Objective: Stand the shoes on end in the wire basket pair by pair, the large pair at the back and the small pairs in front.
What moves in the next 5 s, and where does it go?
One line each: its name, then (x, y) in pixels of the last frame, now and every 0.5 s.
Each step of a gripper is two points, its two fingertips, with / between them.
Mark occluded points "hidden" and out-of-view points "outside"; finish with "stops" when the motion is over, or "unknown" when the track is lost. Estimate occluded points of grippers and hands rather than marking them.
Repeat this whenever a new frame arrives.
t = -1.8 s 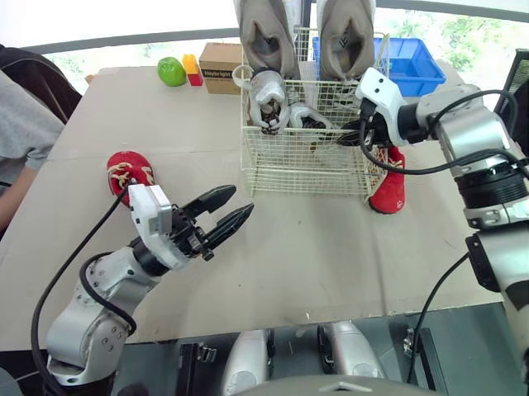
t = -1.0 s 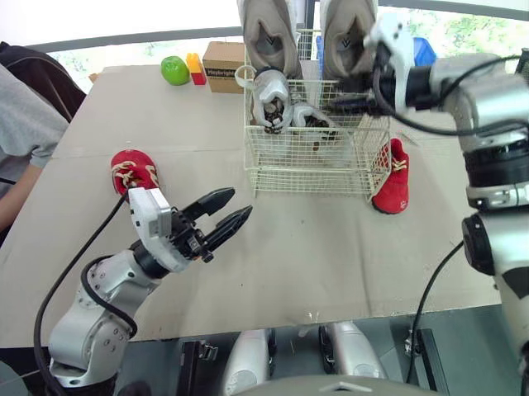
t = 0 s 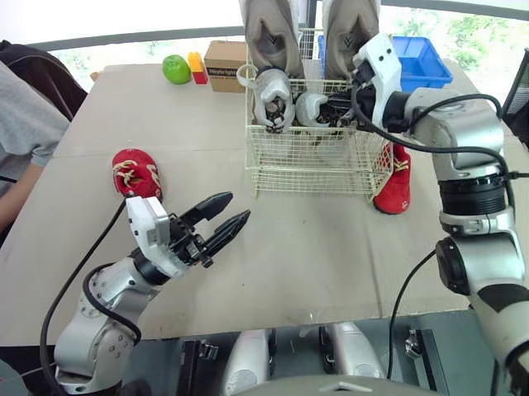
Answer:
small white shoe: (322, 124) (349, 119) (349, 118) (343, 117) (349, 118) stops
small red shoe: (136, 177) (136, 177) (136, 177) (136, 177) (144, 176) (143, 177) (140, 177) (144, 48) (311, 129) (312, 159) (318, 167)
left gripper: (232, 194)/(250, 211) (238, 193)/(255, 210) (197, 195)/(215, 202) (143, 196)/(165, 191) (127, 183)/(138, 178) (141, 183)/(167, 177) (149, 194)/(155, 192) (131, 94)/(141, 96) (250, 140)/(248, 155) (260, 142)/(258, 156) (267, 147)/(263, 162)
right gripper: (324, 101)/(319, 116) (357, 105)/(355, 115) (375, 100)/(360, 123) (390, 94)/(357, 133) (327, 141)/(314, 202) (326, 144)/(311, 203) (329, 140)/(313, 198) (332, 95)/(312, 154) (334, 48)/(324, 104) (336, 131)/(340, 139) (339, 132)/(343, 153)

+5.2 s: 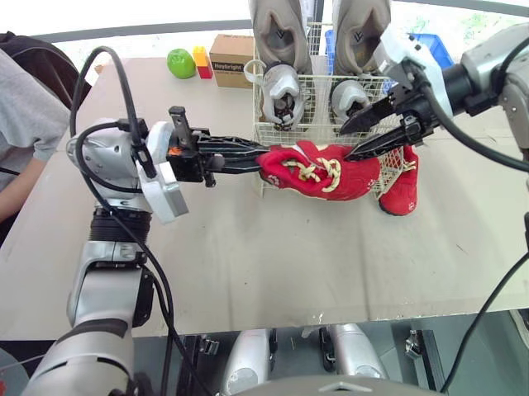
small red shoe: (320, 171) (326, 176) (317, 135) (307, 119) (293, 104) (279, 83) (282, 86) (292, 111) (301, 133) (306, 147) (306, 147)
left gripper: (269, 148)/(264, 164) (283, 130)/(276, 147) (256, 124)/(260, 143) (266, 130)/(271, 140) (271, 126)/(275, 131) (259, 106)/(263, 111) (261, 104)/(265, 109) (262, 122)/(272, 137) (262, 140)/(278, 167) (266, 135)/(291, 170) (288, 125)/(309, 150)
right gripper: (340, 132)/(344, 158) (341, 152)/(340, 172) (339, 130)/(335, 144) (330, 125)/(326, 134) (344, 109)/(328, 128) (381, 104)/(351, 141) (394, 134)/(365, 171) (401, 142)/(372, 172) (411, 151)/(382, 172) (399, 152)/(373, 179) (381, 155)/(357, 192)

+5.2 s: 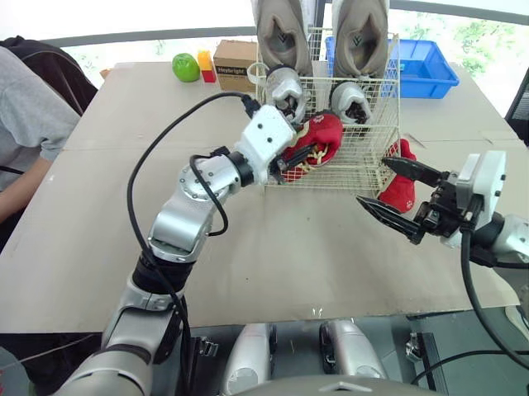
small white shoe: (349, 118) (341, 118) (339, 121) (337, 124) stops
small red shoe: (306, 147) (288, 140) (282, 143) (276, 146) (269, 149) stops
cream wire basket: (327, 121) (317, 122) (316, 125) (315, 128) stops
left gripper: (299, 129)/(315, 147) (271, 121)/(276, 129) (263, 129)/(268, 136) (255, 137)/(260, 142) (246, 144)/(251, 149) (249, 160)/(266, 181) (270, 180)/(290, 218) (286, 193)/(304, 238) (284, 192)/(302, 238) (287, 190)/(305, 235) (291, 188)/(310, 231)
right gripper: (381, 159)/(355, 196) (374, 160)/(350, 196) (368, 160)/(346, 195) (361, 159)/(341, 194) (354, 158)/(336, 194) (396, 153)/(373, 178) (418, 158)/(398, 170) (413, 168)/(406, 173) (417, 170)/(414, 174) stops

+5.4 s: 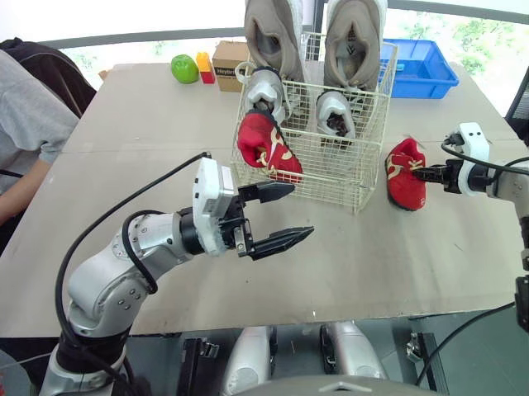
small red shoe: (406, 175) (479, 79) (340, 94) (335, 130) (328, 153) (320, 156) (318, 156) (322, 152) (354, 147) (353, 154) (352, 159)
left gripper: (295, 186)/(314, 228) (291, 182)/(311, 219) (243, 196)/(261, 226) (258, 178)/(283, 209) (258, 174)/(284, 202) (239, 189)/(261, 214) (228, 197)/(246, 228) (225, 200)/(243, 230) (238, 193)/(254, 222) (239, 190)/(256, 219) (239, 188)/(258, 216)
right gripper: (416, 170)/(412, 173) (506, 73)/(502, 84) (365, 102)/(355, 113) (358, 140)/(349, 148) (358, 164)/(342, 173) (359, 160)/(330, 178) (326, 147)/(299, 172) (336, 143)/(328, 148) (369, 144)/(362, 148) (368, 156)/(361, 160) (367, 165)/(360, 168)

